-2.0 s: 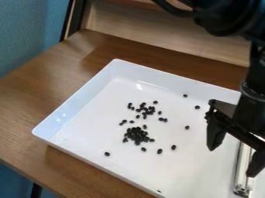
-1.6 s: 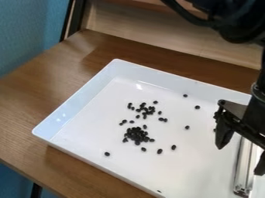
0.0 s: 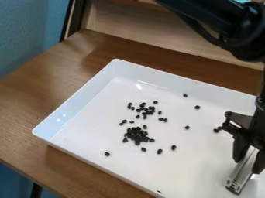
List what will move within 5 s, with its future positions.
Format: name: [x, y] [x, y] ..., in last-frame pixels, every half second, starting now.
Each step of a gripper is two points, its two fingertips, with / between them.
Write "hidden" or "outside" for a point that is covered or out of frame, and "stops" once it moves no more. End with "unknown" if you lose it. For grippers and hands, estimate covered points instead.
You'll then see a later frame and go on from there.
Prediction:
aluminium profile bar: [253, 153] [227, 148] [201, 142] [177, 136] [166, 127] [159, 122] [148, 118] [132, 113] [116, 110] [104, 112] [126, 108]
pile of black beans: [141, 125] [141, 125] [140, 125] [140, 125] [139, 124] [137, 122] [132, 118] [118, 115] [105, 112] [97, 111] [96, 111]
black robot gripper: [236, 162]/[255, 174] [210, 154]/[228, 165] [184, 147]/[200, 157] [161, 140]/[176, 149] [151, 133]/[165, 140] [144, 127]/[157, 134] [134, 122]/[147, 129] [118, 116]/[131, 123] [103, 112]/[115, 118] [90, 113]/[102, 120] [111, 107]/[125, 115]

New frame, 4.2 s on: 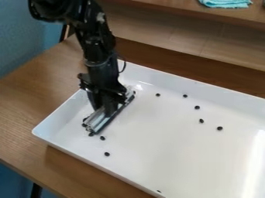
aluminium profile bar: [111, 109] [108, 112] [137, 106] [213, 116] [241, 130] [235, 134] [218, 131] [199, 126] [190, 120] [190, 115] [177, 110]
black robot gripper: [97, 111]/[109, 117] [93, 112]/[106, 119] [122, 104]/[137, 113] [199, 116]/[216, 126] [226, 134]/[245, 144] [221, 140]/[239, 150] [204, 138]/[221, 146] [186, 132]/[203, 140] [177, 126]/[193, 133] [177, 121]/[192, 127] [164, 116]/[179, 122]

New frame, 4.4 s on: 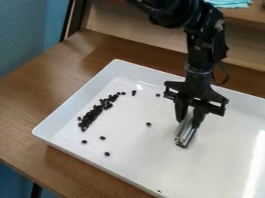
aluminium profile bar: [193, 116] [180, 111] [167, 106] [151, 103] [130, 102] [114, 103] [105, 104] [118, 114] [146, 131] [155, 137] [145, 133]
pile of black beans: [96, 111] [96, 111] [96, 111] [96, 111] [96, 111] [93, 111] [88, 112] stops
black robot gripper: [180, 122]/[195, 128] [167, 117]/[181, 123] [153, 112]/[168, 117] [137, 108]/[151, 113] [115, 106]/[130, 111] [99, 107]/[114, 112] [90, 107]/[104, 112] [103, 119]/[118, 124] [132, 137]/[148, 144] [141, 144]/[157, 151] [130, 139]/[145, 147]

